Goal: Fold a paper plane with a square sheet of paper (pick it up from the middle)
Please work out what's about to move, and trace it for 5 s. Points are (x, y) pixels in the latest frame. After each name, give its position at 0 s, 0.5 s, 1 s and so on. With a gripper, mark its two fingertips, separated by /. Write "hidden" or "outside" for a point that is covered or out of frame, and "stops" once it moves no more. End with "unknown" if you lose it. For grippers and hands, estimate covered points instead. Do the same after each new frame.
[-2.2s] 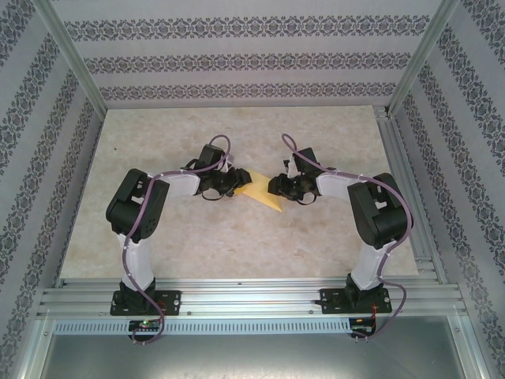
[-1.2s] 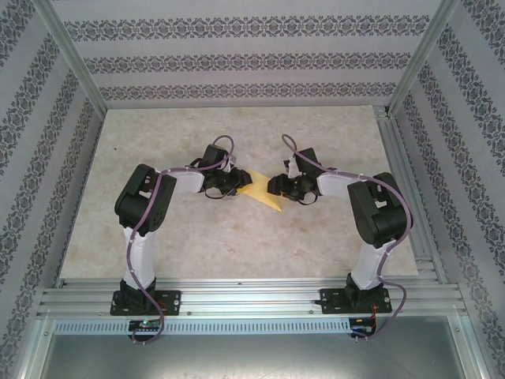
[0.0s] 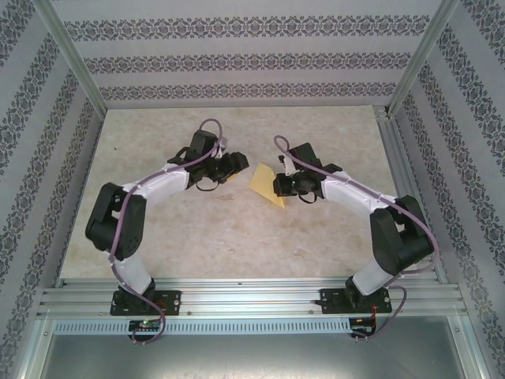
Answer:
yellow folded paper: (267, 184) (263, 194) (240, 211) (244, 214) (242, 212) (240, 209) (239, 209) stops
robot's left gripper: (237, 174)/(248, 167) (178, 176)/(188, 164) (180, 179)/(189, 167) (182, 185)/(192, 173) (182, 185)/(192, 173) (182, 185)/(192, 173) (184, 186)/(193, 174) (198, 191)/(208, 180) (221, 198)/(229, 191) (234, 198)/(238, 194) (234, 199)/(238, 195)
robot's right gripper: (274, 189)/(275, 189) (259, 211)/(260, 210) (227, 231)/(234, 221) (232, 233)/(246, 221) (236, 231)/(248, 218) (245, 225)/(250, 218) (249, 221)/(249, 221) (243, 224)/(243, 224) (239, 218)/(240, 218) (238, 220)/(239, 220) (239, 220)/(244, 220)

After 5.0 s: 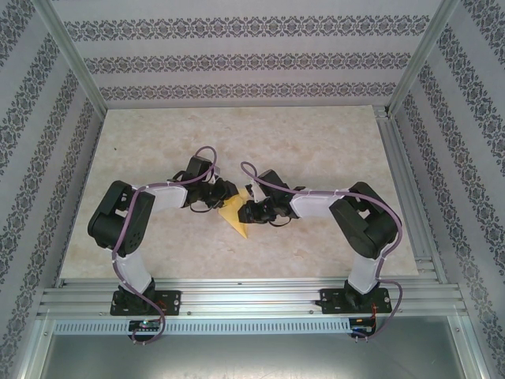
robot's left gripper: (234, 199)/(238, 195) (234, 198)/(238, 194) (232, 192)/(239, 186) (238, 198)/(243, 194) (239, 203)/(243, 199) (239, 205)/(243, 202) (239, 205)/(243, 201) (239, 204)/(243, 200) (240, 203)/(244, 200) (239, 203)/(246, 197) (242, 201)/(249, 195)

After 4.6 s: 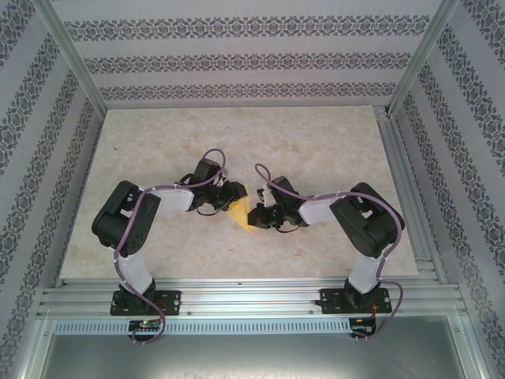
robot's left gripper: (239, 202)/(247, 196) (243, 201)/(250, 196) (245, 201)/(251, 195) (247, 205)/(253, 199) (248, 203)/(254, 197) (247, 200)/(257, 191) (244, 193)/(254, 186) (244, 197)/(250, 193) (244, 198)/(250, 193) (244, 199)/(250, 194) (242, 196)/(252, 189)
robot's right gripper: (247, 223)/(247, 223) (246, 222)/(246, 222) (247, 221)/(247, 221) (249, 220)/(252, 221) (251, 223)/(252, 223) (249, 220)/(249, 220) (251, 218)/(251, 218) (251, 217)/(254, 218) (247, 209)/(252, 210) (245, 213)/(249, 214) (247, 214)/(247, 214)

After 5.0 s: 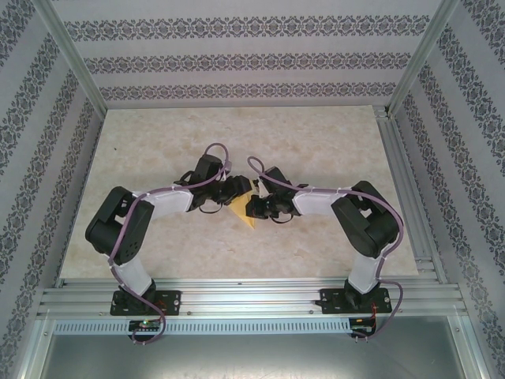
robot's left gripper: (242, 196)/(252, 189) (240, 197)/(247, 192) (243, 202)/(249, 197) (248, 205)/(253, 201) (249, 205)/(254, 201) (249, 205)/(254, 201) (250, 204)/(256, 199) (254, 198)/(258, 195) (253, 204)/(256, 202) stops
robot's right gripper: (246, 214)/(246, 214) (245, 217)/(245, 217) (247, 217)/(247, 217) (248, 217)/(248, 217) (251, 216)/(253, 218) (251, 220)/(253, 221) (253, 221)/(254, 221) (254, 222)/(254, 222) (254, 221)/(255, 222) (250, 214)/(251, 214) (250, 222)/(251, 223)

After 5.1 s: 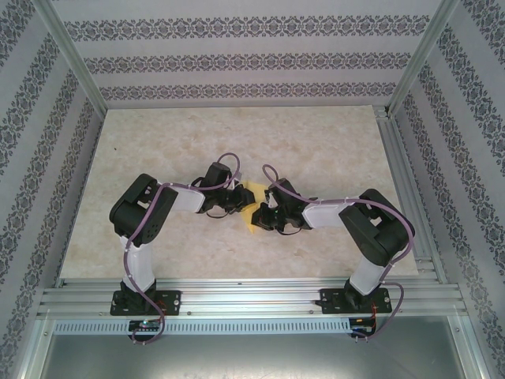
robot's left gripper: (254, 204)/(256, 202) (254, 204)/(257, 202) (254, 204)/(257, 202) (254, 205)/(257, 203) (254, 205)/(257, 203) (254, 205)/(257, 203) (255, 205)/(257, 203) (255, 205)/(257, 203) (255, 205)/(257, 203) (255, 202)/(259, 200) (256, 195)/(260, 193)

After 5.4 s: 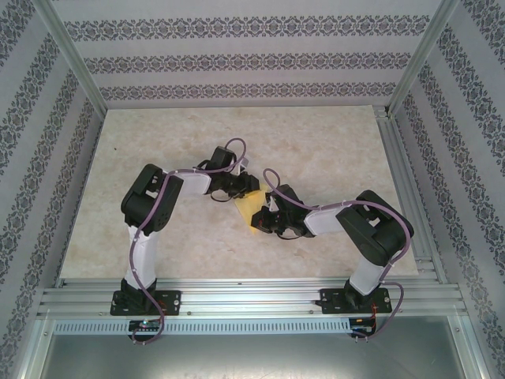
robot's left gripper: (256, 192)/(260, 189) (256, 182)/(260, 179) (244, 168)/(248, 165) (253, 181)/(255, 179) (253, 191)/(255, 189) (252, 185)/(254, 184) (247, 179)/(250, 177) (219, 169)/(224, 166) (215, 175)/(220, 171) stops
robot's right gripper: (251, 225)/(251, 225) (252, 226)/(252, 226) (254, 226)/(254, 226) (253, 226)/(253, 226) (253, 227)/(253, 227) (254, 227)/(254, 227) (254, 227)/(256, 227) (245, 212)/(254, 211) (254, 222)/(261, 219) (259, 221)/(263, 219) (265, 216)/(265, 216)

